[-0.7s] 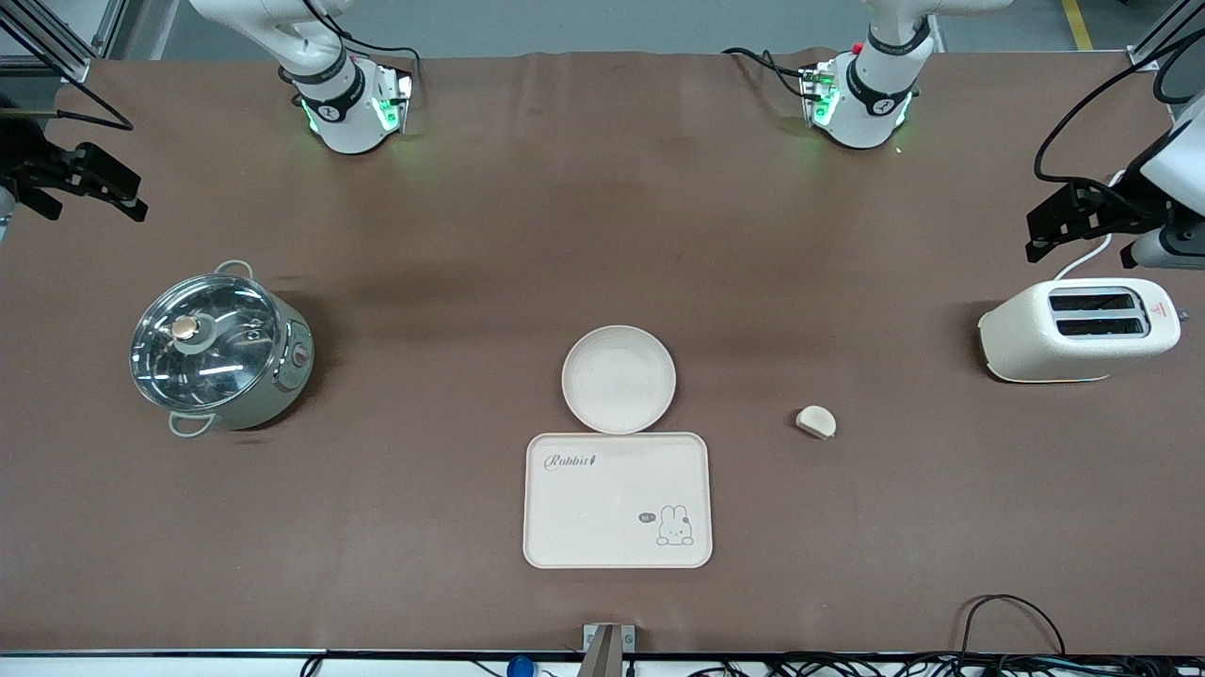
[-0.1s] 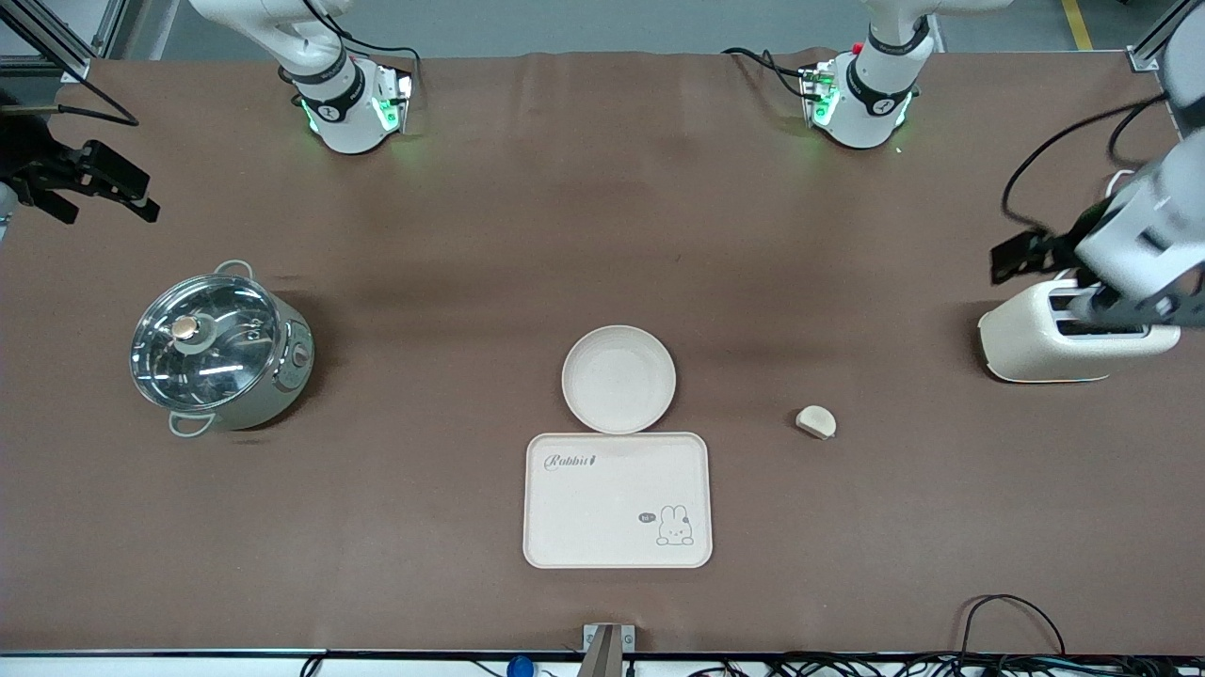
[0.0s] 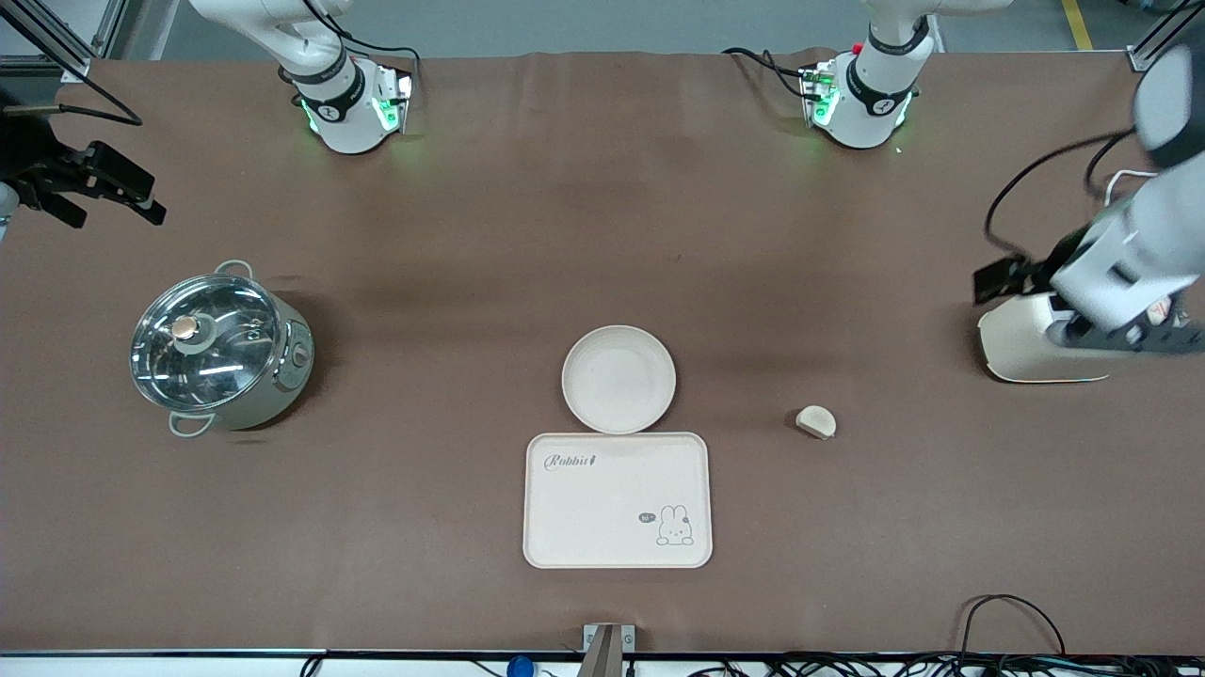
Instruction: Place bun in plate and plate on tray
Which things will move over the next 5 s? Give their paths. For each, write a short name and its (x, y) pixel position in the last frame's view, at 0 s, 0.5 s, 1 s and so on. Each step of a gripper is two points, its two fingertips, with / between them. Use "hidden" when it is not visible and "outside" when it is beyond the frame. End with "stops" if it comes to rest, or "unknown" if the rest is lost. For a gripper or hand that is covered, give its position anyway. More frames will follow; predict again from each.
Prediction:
small white bun: (815, 421) (815, 421) (815, 421) (758, 409) (701, 397) (670, 388) (661, 383) (651, 378) (655, 383) (659, 387) (650, 440)
round cream plate: (618, 378) (618, 378) (618, 378) (618, 378) (618, 378) (618, 377) (619, 376) (620, 374) (624, 374) (629, 374) (618, 427)
robot's left gripper: (976, 301)/(1049, 305) (833, 410)/(887, 411) (800, 434)/(847, 433) (803, 426)/(822, 425) (722, 419)/(732, 417) (644, 389)/(665, 382) (631, 398)/(676, 383) (747, 412)/(804, 408) (920, 351)/(993, 353) (958, 265)/(1040, 266) (1005, 258)/(1088, 263)
robot's right gripper: (88, 223)/(161, 219) (234, 338)/(292, 333) (358, 384)/(410, 386) (453, 365)/(502, 371) (527, 368)/(573, 377) (551, 377)/(591, 381) (558, 376)/(587, 377) (548, 382)/(576, 382) (565, 378)/(567, 378) (571, 374)/(573, 374) (570, 399)/(572, 399)

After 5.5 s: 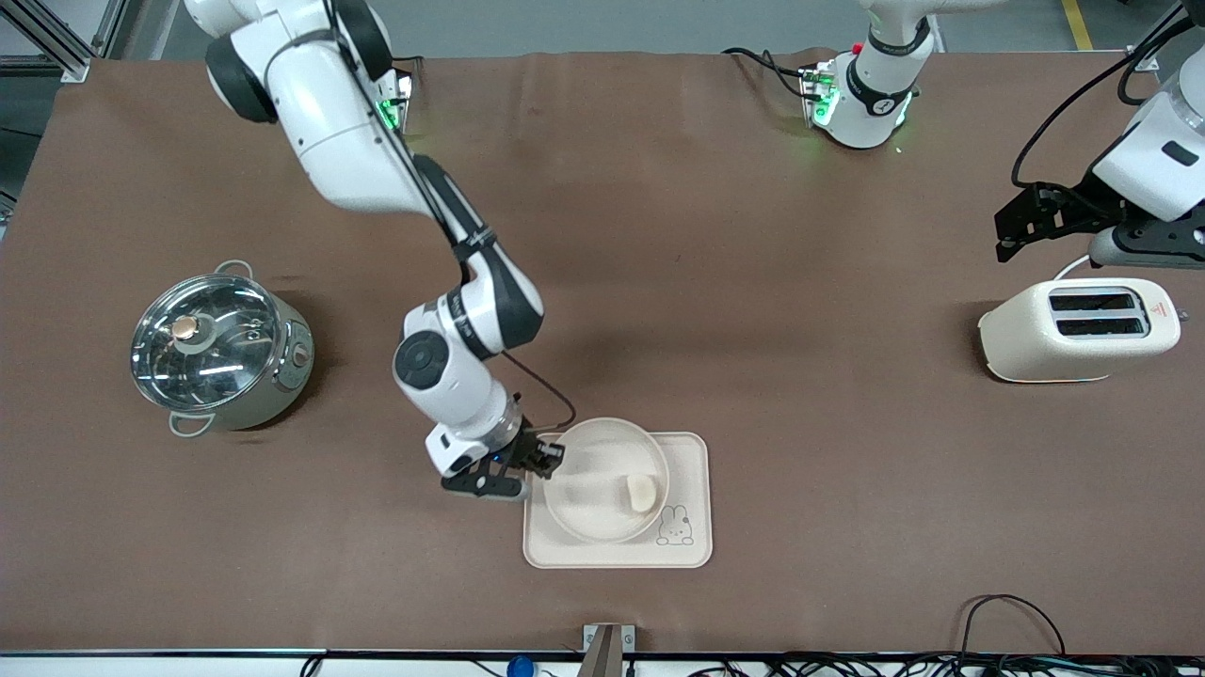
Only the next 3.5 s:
robot's right gripper: (546, 474)/(548, 474) (554, 486)/(556, 486) (549, 486)/(550, 486) (540, 486)/(568, 489) (432, 462)/(483, 472) (210, 377)/(275, 389) (110, 266)/(182, 275) (8, 206)/(86, 212)

